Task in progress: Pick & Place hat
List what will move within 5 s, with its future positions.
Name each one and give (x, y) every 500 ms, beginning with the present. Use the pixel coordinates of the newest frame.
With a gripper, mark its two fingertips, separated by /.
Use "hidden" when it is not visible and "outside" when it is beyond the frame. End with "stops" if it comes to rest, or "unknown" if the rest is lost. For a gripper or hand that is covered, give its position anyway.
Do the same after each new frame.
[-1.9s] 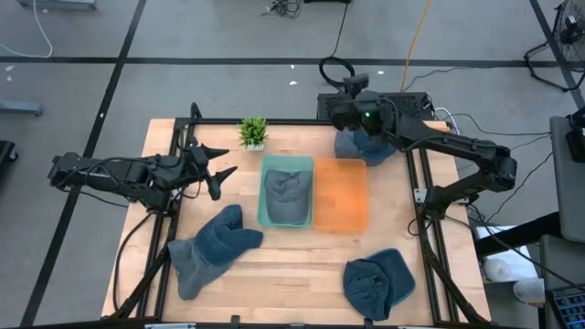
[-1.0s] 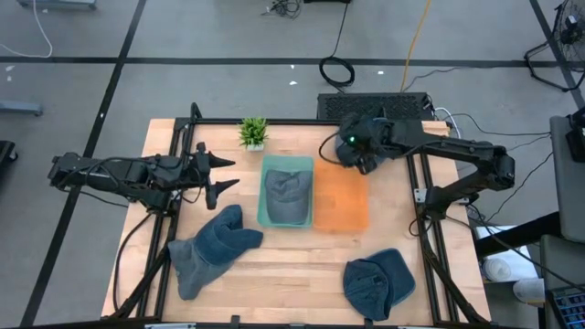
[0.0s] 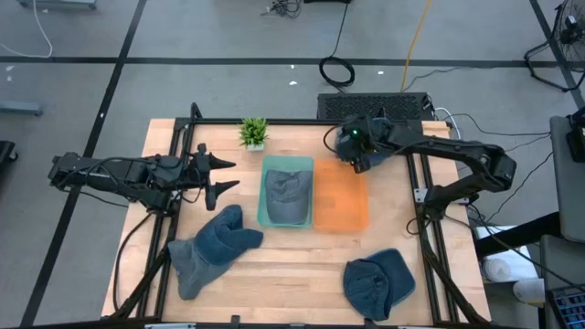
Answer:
gray cap: (355, 142) (354, 140) (353, 139) (350, 138) (348, 138) (349, 139) (354, 135) (354, 132) (354, 130) (351, 127) (332, 122)
blue cap: (376, 146) (376, 146) (375, 147) (375, 149) (374, 151) (376, 157) (378, 158) (377, 157) (376, 155) stops
robot's left gripper: (237, 165)/(240, 181) (237, 165)/(240, 181) (237, 165)/(240, 180) (237, 165)/(240, 180) (237, 165)/(240, 180) (238, 163)/(241, 178) (237, 161)/(241, 175) (236, 154)/(241, 167) (236, 151)/(241, 163) (250, 153)/(255, 165) (267, 156)/(273, 168)
robot's right gripper: (343, 153)/(340, 137) (344, 151)/(343, 135) (340, 155)/(339, 140) (339, 149)/(339, 148) (337, 137)/(337, 137) (341, 127)/(341, 127) (351, 118)/(351, 118) (355, 113)/(355, 113) (353, 113)/(353, 113) (350, 111)/(350, 111) (330, 106)/(330, 106)

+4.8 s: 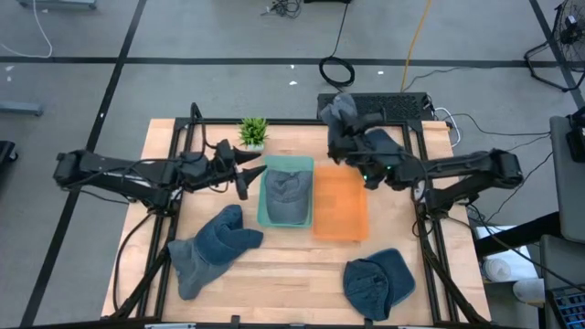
gray cap: (342, 123) (318, 120) (304, 122) (299, 127) (297, 129) (296, 126) (291, 119) (282, 119) (268, 124) (259, 147) (251, 167)
robot's left gripper: (262, 154)/(267, 166) (275, 155)/(280, 168) (277, 153)/(282, 165) (289, 152)/(295, 164) (298, 147)/(306, 158) (301, 152)/(301, 152) (293, 148)/(293, 148) (269, 147)/(270, 148) (251, 153)/(251, 154) (240, 162)/(240, 162) (233, 182)/(233, 182)
robot's right gripper: (339, 111)/(339, 111) (318, 106)/(318, 106) (305, 110)/(305, 110) (302, 113)/(302, 113) (301, 119)/(301, 119) (300, 120)/(300, 120) (305, 121)/(312, 114) (313, 129)/(328, 116) (305, 157)/(318, 142) (295, 182)/(301, 164) (298, 176)/(295, 158)

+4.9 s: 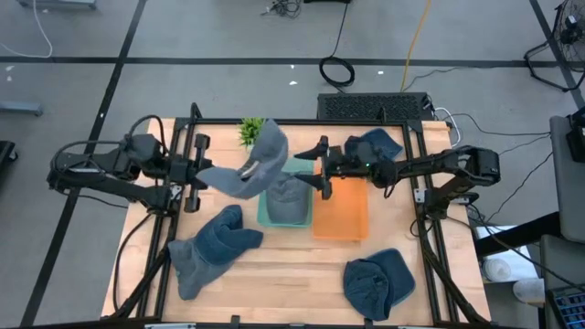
gray cap: (251, 166) (249, 172) (284, 175) (288, 175) (292, 175) (297, 173) (305, 173) (308, 181) (310, 184) stops
robot's left gripper: (234, 179)/(234, 179) (242, 183)/(242, 183) (269, 187)/(269, 187) (274, 187)/(274, 188) (276, 179)/(275, 183) (266, 166)/(260, 179) (255, 154)/(251, 173) (261, 163)/(259, 181) (272, 167)/(270, 186) (282, 174)/(280, 193) (282, 178)/(281, 191)
robot's right gripper: (295, 175)/(294, 157) (301, 180)/(296, 163) (307, 194)/(298, 177) (308, 194)/(299, 182) (303, 188)/(303, 187) (310, 182)/(310, 182) (323, 182)/(323, 182) (326, 192)/(326, 192) (325, 193)/(325, 193) (321, 199)/(321, 199) (320, 198)/(320, 198)

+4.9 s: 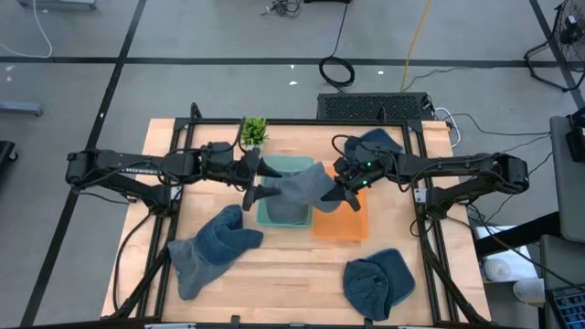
gray cap: (308, 186) (307, 186) (303, 189) (269, 183) (245, 171) (250, 169) (267, 180) (279, 188) (281, 190) (284, 192) (288, 189)
robot's left gripper: (282, 177)/(281, 192) (281, 186)/(281, 187) (281, 190)/(280, 192) (258, 180)/(257, 181) (238, 157)/(238, 158) (245, 161)/(245, 162) (259, 170)/(258, 172) (271, 180)/(270, 181) (279, 188)/(279, 190) (282, 199)/(282, 201) (291, 185)/(290, 186)
robot's right gripper: (321, 198)/(321, 198) (320, 198)/(320, 198) (319, 197)/(319, 194) (333, 179)/(331, 170) (344, 139)/(347, 128) (352, 117)/(358, 106) stops

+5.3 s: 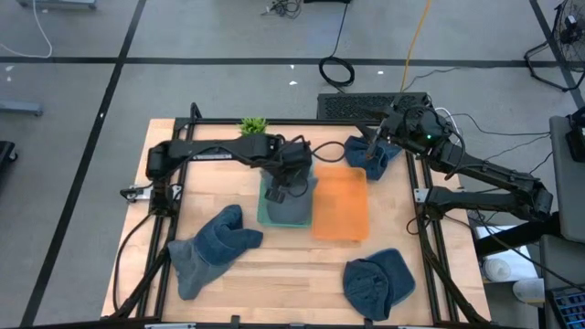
robot's left gripper: (292, 179)/(291, 180) (286, 170)/(286, 172) (290, 159)/(290, 174) (291, 175)/(287, 190) (291, 171)/(291, 181) (286, 175)/(287, 180) (289, 175)/(290, 181) (287, 164)/(289, 177) (275, 159)/(278, 183) (254, 155)/(258, 178) (235, 180)/(243, 193)
robot's right gripper: (351, 119)/(357, 108) (351, 119)/(357, 107) (351, 119)/(357, 108) (350, 122)/(355, 111) (349, 123)/(355, 112) (347, 129)/(352, 119) (348, 127)/(353, 116) (348, 127)/(354, 117) (345, 138)/(353, 122) (340, 154)/(346, 136) (340, 153)/(345, 138)

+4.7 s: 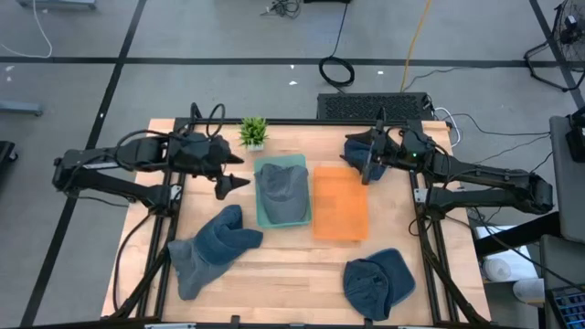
robot's left gripper: (244, 162)/(250, 182) (226, 195)/(237, 201) (188, 184)/(208, 189) (190, 209)/(211, 218) (167, 242)/(192, 249) (147, 257)/(173, 267) (157, 256)/(180, 267) (170, 263)/(192, 276) (173, 259)/(196, 270) (181, 272)/(201, 284) (181, 266)/(201, 278)
robot's right gripper: (340, 154)/(345, 137) (340, 153)/(345, 138) (339, 162)/(342, 146) (339, 163)/(341, 147) (339, 163)/(341, 147) (339, 163)/(341, 147) (339, 163)/(341, 147) (339, 163)/(341, 147) (340, 170)/(340, 153) stops

